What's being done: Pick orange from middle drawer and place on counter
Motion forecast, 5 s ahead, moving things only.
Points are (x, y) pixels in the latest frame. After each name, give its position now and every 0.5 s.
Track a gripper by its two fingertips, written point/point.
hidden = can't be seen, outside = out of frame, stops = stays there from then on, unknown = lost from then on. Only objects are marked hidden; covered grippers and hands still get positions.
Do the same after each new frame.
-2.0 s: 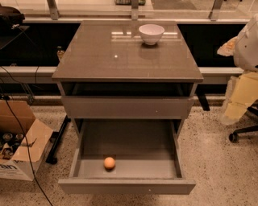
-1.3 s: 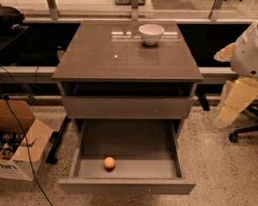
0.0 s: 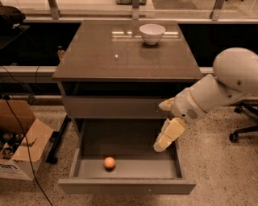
robot gripper with yellow fingers: (156, 149)/(160, 105) (155, 151)/(160, 110) (144, 153)/(153, 115) (134, 155)/(144, 119) (132, 156)/(142, 122) (130, 161)/(141, 127) (129, 171)/(139, 138) (124, 173)/(136, 140) (119, 172)/(133, 142) (115, 172)/(129, 142) (106, 170)/(120, 140)

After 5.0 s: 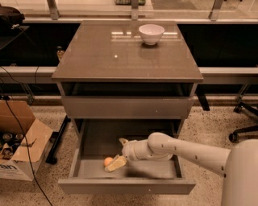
orange: (109, 163) (109, 163) (109, 163) (110, 162) (112, 160) (112, 159) (114, 155) (121, 149) (130, 140) (133, 117) (136, 94)
robot gripper with yellow fingers: (106, 170)/(120, 140) (103, 169)/(115, 140) (102, 169)/(114, 142) (103, 167)/(113, 146) (106, 163)/(110, 152) (106, 162)/(110, 152) (107, 158)/(111, 148) (114, 152)/(117, 142) (123, 144)/(126, 132) (125, 122)/(128, 109) (128, 101)/(129, 85)

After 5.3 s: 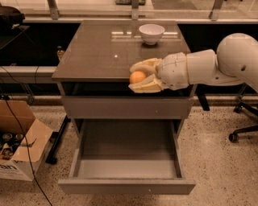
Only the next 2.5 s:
orange: (138, 79) (138, 79) (138, 79) (135, 71) (133, 62) (131, 56)
robot gripper with yellow fingers: (129, 86)/(131, 70) (129, 86)/(131, 70) (129, 86)/(131, 70) (127, 77)/(129, 62) (125, 68)/(128, 54) (124, 61)/(127, 48)

